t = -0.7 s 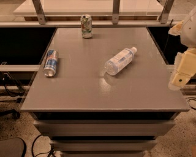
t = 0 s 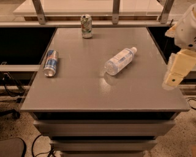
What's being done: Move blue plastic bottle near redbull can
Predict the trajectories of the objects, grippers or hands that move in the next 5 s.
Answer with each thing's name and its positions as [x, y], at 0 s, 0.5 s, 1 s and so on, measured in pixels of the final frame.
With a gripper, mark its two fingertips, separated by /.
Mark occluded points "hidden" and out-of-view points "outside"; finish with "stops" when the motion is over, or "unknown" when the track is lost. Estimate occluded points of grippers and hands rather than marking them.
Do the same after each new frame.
clear plastic bottle with blue label: [121, 61] [121, 61] [121, 61] [121, 61] [121, 61] [121, 61] [121, 61] [121, 61] [121, 61] [120, 61] [115, 61]
robot gripper: [167, 88]/[166, 34] [148, 86]/[156, 37] [134, 85]/[149, 39] [125, 83]/[146, 40] [114, 78]/[142, 42] [102, 69]/[140, 45] [94, 61]/[138, 49] [90, 56]/[137, 53] [90, 56]/[136, 57] [94, 59]/[134, 61] [100, 65]/[129, 67]

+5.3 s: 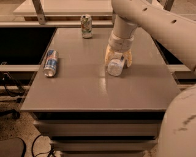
clear plastic bottle with blue label: [118, 60] [117, 60] [116, 60] [108, 57] [95, 55] [94, 55] [91, 56] [81, 57] [73, 57] [69, 57] [66, 55]
robot gripper: [106, 66]/[128, 67] [107, 66]/[126, 66] [107, 66]/[125, 65] [99, 64]/[116, 61] [88, 63]/[103, 57] [86, 62]/[101, 57] [83, 63]/[99, 58] [72, 62]/[90, 59] [63, 61]/[82, 60] [59, 61]/[78, 60] [57, 60]/[75, 59]

